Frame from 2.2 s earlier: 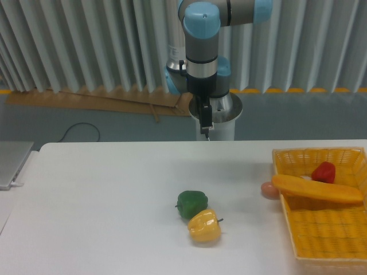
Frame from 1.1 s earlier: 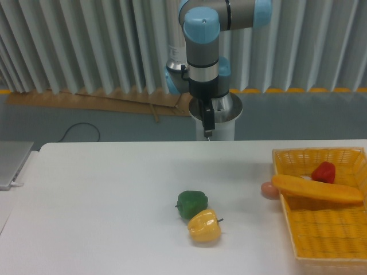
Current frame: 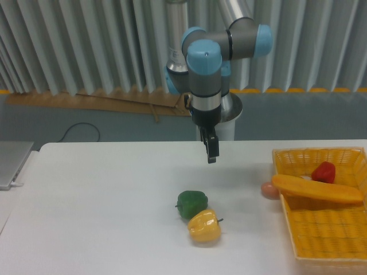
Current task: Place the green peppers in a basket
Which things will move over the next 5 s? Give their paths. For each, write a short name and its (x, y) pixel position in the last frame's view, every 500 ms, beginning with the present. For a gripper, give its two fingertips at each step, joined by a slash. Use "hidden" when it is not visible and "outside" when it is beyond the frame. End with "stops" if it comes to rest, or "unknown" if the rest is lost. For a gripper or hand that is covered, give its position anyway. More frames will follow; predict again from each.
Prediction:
green bell pepper: (192, 205) (192, 205) (192, 205) (192, 205) (192, 205) (192, 205) (192, 207) (197, 207) (202, 208) stops
yellow bell pepper: (205, 226) (205, 226) (205, 226) (205, 226) (205, 226) (205, 228) (205, 231) (205, 232) (207, 235) stops
gripper: (211, 164)/(204, 143) (215, 174)/(206, 154) (204, 185)/(195, 166) (201, 197)/(192, 177) (204, 204)/(194, 184) (206, 210)/(196, 190) (198, 212)/(189, 192) (204, 213)/(194, 193) (212, 213)/(201, 194) (220, 213)/(206, 195) (224, 199)/(202, 187)

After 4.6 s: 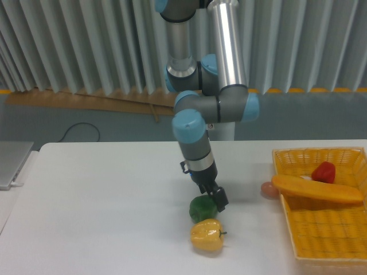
green bell pepper: (204, 209) (203, 209) (202, 210) (201, 210) (201, 210) (206, 207) (216, 196) (229, 180) (239, 169) (255, 159) (279, 159)
gripper: (222, 212)/(206, 194) (224, 199)/(201, 187) (215, 208)/(193, 196) (213, 213)/(191, 201) (212, 216)/(194, 206) (212, 214)/(203, 208) (220, 201)/(211, 195) (231, 185)/(224, 177) (235, 176)/(231, 167) (255, 165)/(252, 156) (278, 165)/(275, 155)

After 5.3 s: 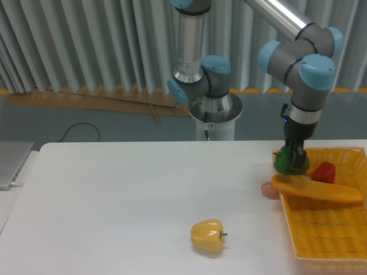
green bell pepper: (291, 161) (304, 183) (299, 198) (301, 200) (303, 195) (310, 197) (310, 202) stops
gripper: (290, 167)/(288, 157) (305, 190)/(302, 180) (294, 209)/(292, 198) (302, 208)/(298, 197) (299, 203)/(296, 192) (310, 203)/(306, 193) (313, 209)/(304, 184) (309, 199)/(299, 175) (283, 180)/(274, 157) (243, 152)/(237, 131) (215, 133)/(211, 112)

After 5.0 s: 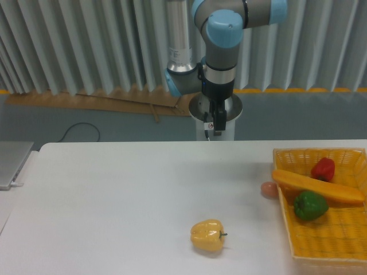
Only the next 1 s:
gripper: (215, 133)/(211, 112) (211, 124)/(208, 102) (209, 121)/(206, 100)

